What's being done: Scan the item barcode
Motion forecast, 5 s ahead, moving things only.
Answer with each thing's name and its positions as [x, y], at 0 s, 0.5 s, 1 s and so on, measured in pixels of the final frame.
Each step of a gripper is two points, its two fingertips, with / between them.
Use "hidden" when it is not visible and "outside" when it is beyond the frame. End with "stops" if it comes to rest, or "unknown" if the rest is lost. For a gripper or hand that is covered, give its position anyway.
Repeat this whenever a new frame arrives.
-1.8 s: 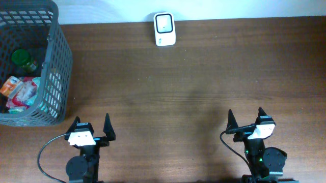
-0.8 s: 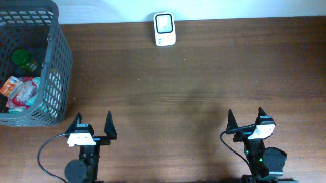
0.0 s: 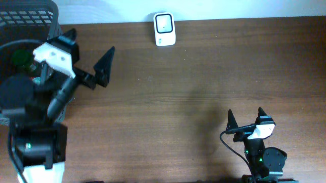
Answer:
mint green wipes pouch: [40, 95] [40, 95] [40, 95] [28, 72] [9, 35] [151, 50] [177, 77] stops
red and purple packet: hidden [23, 93] [23, 93] [23, 93] [23, 93] [23, 93] [23, 93] [23, 93] [23, 93] [51, 72] [96, 38]
small teal tissue pack: hidden [17, 110] hidden hidden [17, 110] [17, 110] [17, 110] [17, 110] hidden hidden [25, 108]
small orange tissue pack: hidden [11, 87] hidden hidden [11, 87] [11, 87] [11, 87] [11, 87] hidden hidden [26, 86]
robot's left gripper: [76, 33]/[111, 49] outside/[27, 30] [13, 87]/[34, 74] [40, 96]/[53, 90] [8, 28]/[8, 28] [153, 40]/[154, 40] [168, 76]/[190, 72] [4, 60]/[28, 38] [26, 90]/[49, 80] [38, 95]/[38, 95] [53, 14]/[53, 14]

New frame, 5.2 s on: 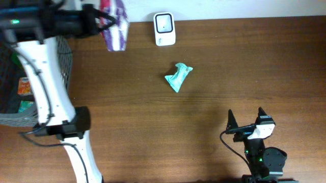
mint green wipes pouch: [178, 77] [183, 76] [187, 75] stops
red and purple packet: [114, 24] [141, 53] [163, 76] stops
small teal tissue pack: [25, 108] [25, 108] [25, 108] [25, 108] [25, 108] hidden [25, 108] [68, 91] [111, 73] [138, 67] [139, 71]
robot's left gripper: [112, 21]/[112, 21] [157, 68]/[157, 68] [168, 71]/[178, 68] [63, 30]/[92, 16] [2, 87]/[28, 71] [28, 109]/[46, 101] [35, 105]/[35, 105] [2, 32]/[2, 32] [118, 36]/[118, 36] [137, 67]/[137, 67] [146, 79]/[147, 79]

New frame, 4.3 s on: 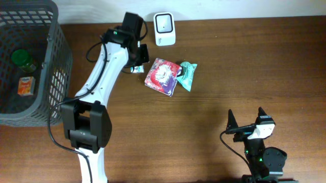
small teal tissue pack: [137, 66] [139, 70] [140, 74] [142, 78] stops
small orange tissue pack: [26, 86] [26, 86] [26, 86] [26, 86] [26, 86] [26, 86] [26, 86] [26, 86] [43, 38] [82, 38] [126, 73]
robot's left gripper: [140, 60]/[140, 60] [142, 78]/[144, 78] [138, 71]/[145, 70] [61, 23]/[82, 15] outside/[8, 44] [11, 78]/[32, 73] [28, 84]/[42, 82] [36, 88]/[36, 88] [18, 38]/[18, 38] [124, 38]/[124, 38] [127, 70]/[127, 70]

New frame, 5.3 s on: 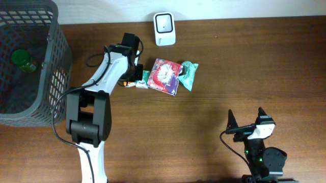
red and purple packet: [165, 77] [172, 78] stops
small teal tissue pack: [143, 79] [150, 82] stops
small orange tissue pack: [130, 78] [138, 81] stops
white tube with gold cap: [57, 91] [57, 91] hidden [57, 91] [57, 91] [57, 91] [56, 92] [53, 92] [44, 82] [16, 38] [29, 26]
robot's left gripper: [134, 79]/[134, 79] [137, 78]/[149, 79] [95, 39]/[123, 36] [40, 41]/[70, 30] outside [18, 75]/[38, 68] [39, 88]/[56, 81] [51, 93]/[65, 86] [51, 85]/[53, 84] [12, 33]/[15, 33] [24, 5]/[26, 4]

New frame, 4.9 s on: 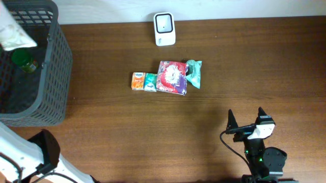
white tube with gold cap: [9, 24] [95, 36] [116, 66] [121, 76] [124, 82] [124, 82] stops
robot's left gripper: outside [99, 31]/[101, 31] [118, 65]/[120, 65] [121, 83]/[123, 82] [120, 69]/[125, 69] [124, 82]/[124, 82] [83, 37]/[104, 35] outside/[23, 26] outside/[13, 51] [0, 75]/[23, 59] outside/[22, 56]

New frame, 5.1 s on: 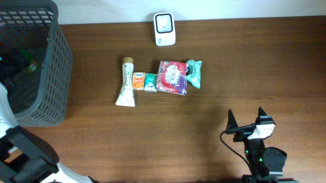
jar with green lid: [24, 60] [24, 60] [24, 60] [24, 60] [30, 60] [31, 60] [14, 7] [143, 38] [199, 55] [206, 63] [211, 69]
robot's left gripper: [3, 73]/[25, 58] outside/[16, 48] [6, 60]/[29, 48] [11, 66]/[33, 54] [22, 60]/[37, 51] [26, 61]/[38, 55] outside/[12, 7] [162, 21]/[175, 25] [207, 56]/[220, 61] [210, 57]/[228, 65] [128, 42]/[156, 44]

